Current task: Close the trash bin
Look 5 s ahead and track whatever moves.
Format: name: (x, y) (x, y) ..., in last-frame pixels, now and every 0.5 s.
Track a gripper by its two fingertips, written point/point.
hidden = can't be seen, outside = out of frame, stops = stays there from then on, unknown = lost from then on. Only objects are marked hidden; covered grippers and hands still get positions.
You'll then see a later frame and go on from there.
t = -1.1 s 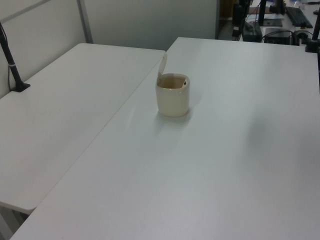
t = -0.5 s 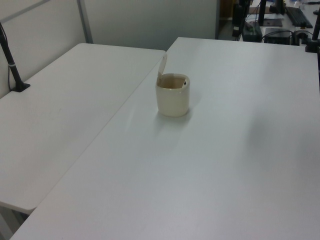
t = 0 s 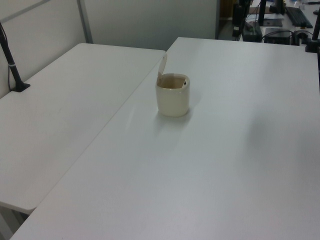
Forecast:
cream trash bin lid: (162, 67) (162, 67) (162, 67) (162, 67) (162, 67) (162, 67) (164, 68) (166, 70) (170, 78) (173, 81) (173, 81)
gripper: (240, 29)/(235, 37) (227, 29)/(216, 35) (196, 36)/(178, 33) (173, 38)/(166, 34) (159, 46)/(159, 46) (155, 57)/(155, 57) (158, 58)/(158, 57) (166, 62)/(166, 62) (176, 74)/(176, 74) (180, 82)/(180, 82) (180, 82)/(180, 82)

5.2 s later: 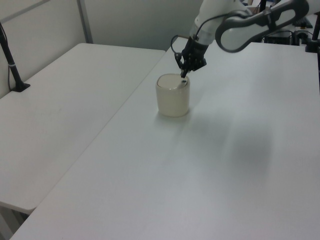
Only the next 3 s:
gripper: (182, 77)/(182, 77) (210, 44)/(210, 44) (234, 35)/(233, 35) (239, 33)/(236, 36) (243, 27)/(235, 36) (240, 27)/(232, 35) (240, 27)/(231, 35)

